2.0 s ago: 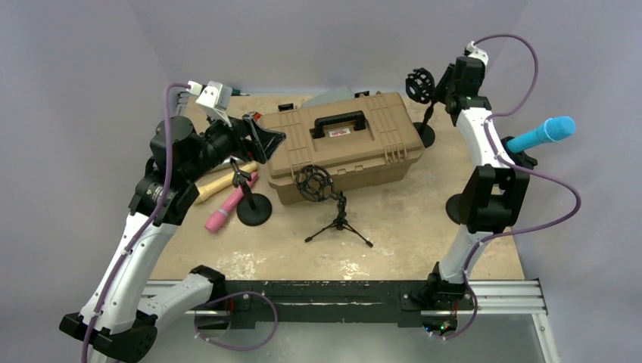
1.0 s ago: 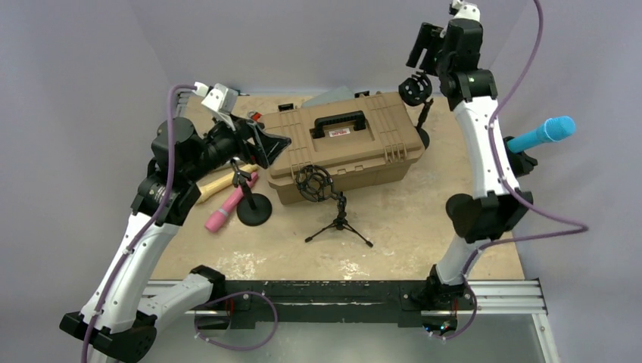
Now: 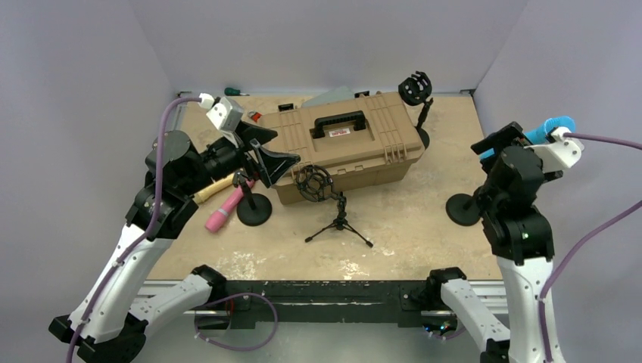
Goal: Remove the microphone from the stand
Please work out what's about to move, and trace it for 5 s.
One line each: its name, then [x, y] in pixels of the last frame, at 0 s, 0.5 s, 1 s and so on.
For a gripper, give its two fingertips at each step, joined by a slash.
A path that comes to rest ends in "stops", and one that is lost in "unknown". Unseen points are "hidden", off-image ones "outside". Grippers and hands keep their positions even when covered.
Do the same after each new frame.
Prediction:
blue microphone: [532, 137] [532, 137] [526, 136] [511, 137] [485, 137] [439, 147] [424, 149] [423, 149] [423, 149] [414, 155] [392, 157]
black round-base stand with clip: [485, 188] [485, 188] [484, 188] [476, 189] [459, 190] [411, 192] [401, 194] [400, 195] [400, 195] [397, 199] [378, 209]
robot's left gripper: [278, 133]/[299, 155] [279, 135]/[300, 158] [282, 136]/[302, 157] [283, 136]/[304, 157] [287, 137]/[308, 158] [322, 161]/[334, 189] [343, 161]/[362, 186] [388, 138]/[414, 162] [414, 145]/[429, 157] [416, 157]/[419, 167] [395, 168]/[392, 177]
robot's right gripper: [494, 134]/[520, 160] [517, 128]/[537, 160] [527, 122]/[543, 146] [511, 131]/[521, 141] [473, 132]/[485, 137] [420, 145]/[429, 144] [418, 138]/[443, 134] [460, 138]/[494, 143] [474, 145]/[507, 157] [443, 156]/[475, 157] [396, 179]/[420, 160]

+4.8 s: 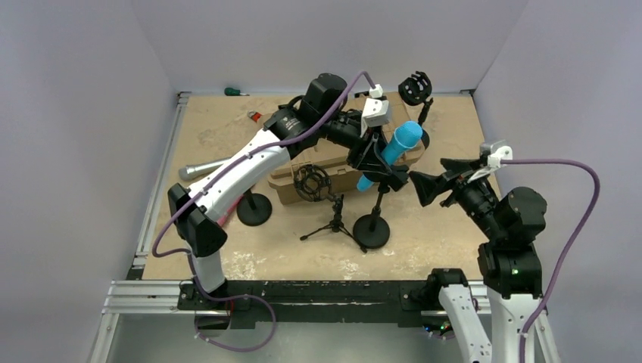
blue microphone: [392, 154] [390, 162] [391, 158] [381, 135] [363, 98] [327, 67] [286, 104] [244, 140] [210, 170] [218, 154] [213, 137]
robot's left gripper: [395, 161]/[393, 171] [394, 170]/[390, 179] [394, 166]/[390, 175] [397, 161]/[393, 171] [393, 133]/[394, 143] [328, 59]/[338, 68] [170, 110]/[183, 107] [174, 173]/[177, 163] [208, 176]/[206, 167] [219, 158]/[216, 149] [217, 142]/[214, 135]
robot's right gripper: [411, 170]/[440, 158] [385, 187]/[404, 168] [383, 189]/[398, 174] [387, 185]/[392, 180] [390, 180]/[399, 172] [392, 180]/[403, 172] stops

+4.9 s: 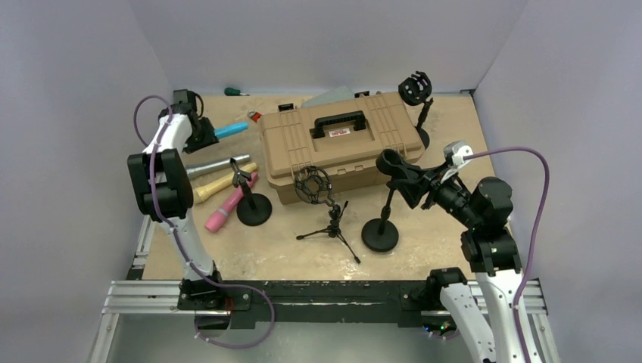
blue microphone: [213, 134] [216, 151] [215, 155] [215, 156] [215, 156] hidden [215, 156] stops
black round-base stand with clip: [385, 203] [385, 202] [385, 202] [385, 202] [385, 204] [383, 211] [382, 215] [383, 217] [383, 218] [381, 221] [377, 222]
robot's left gripper: [217, 142]/[213, 134] [220, 156]/[218, 150] [221, 163]/[215, 146] [209, 144]/[203, 119] [236, 108]/[246, 84] [350, 151]/[366, 158] [371, 175]/[388, 183] [391, 185]/[404, 189] [395, 188]/[404, 191] [387, 198]/[396, 202] [381, 206]/[390, 210]
robot's right gripper: [395, 179]/[408, 171] [396, 178]/[409, 171] [396, 178]/[409, 171] [396, 178]/[408, 170] [394, 178]/[406, 171] [391, 185]/[413, 170] [397, 184]/[420, 169] [406, 178]/[432, 166] stops

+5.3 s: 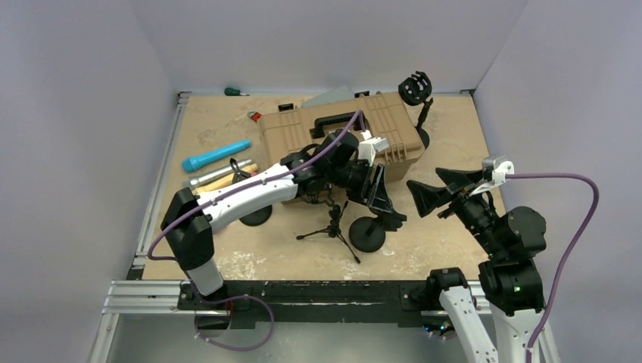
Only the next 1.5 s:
robot's left gripper: [380, 205]/[390, 209] [350, 148]/[374, 162] [176, 127]/[211, 157] [157, 130]/[199, 153]
robot's right gripper: [409, 179]/[436, 167] [433, 158]/[465, 154] [470, 157]/[511, 157] [501, 156]/[546, 161]

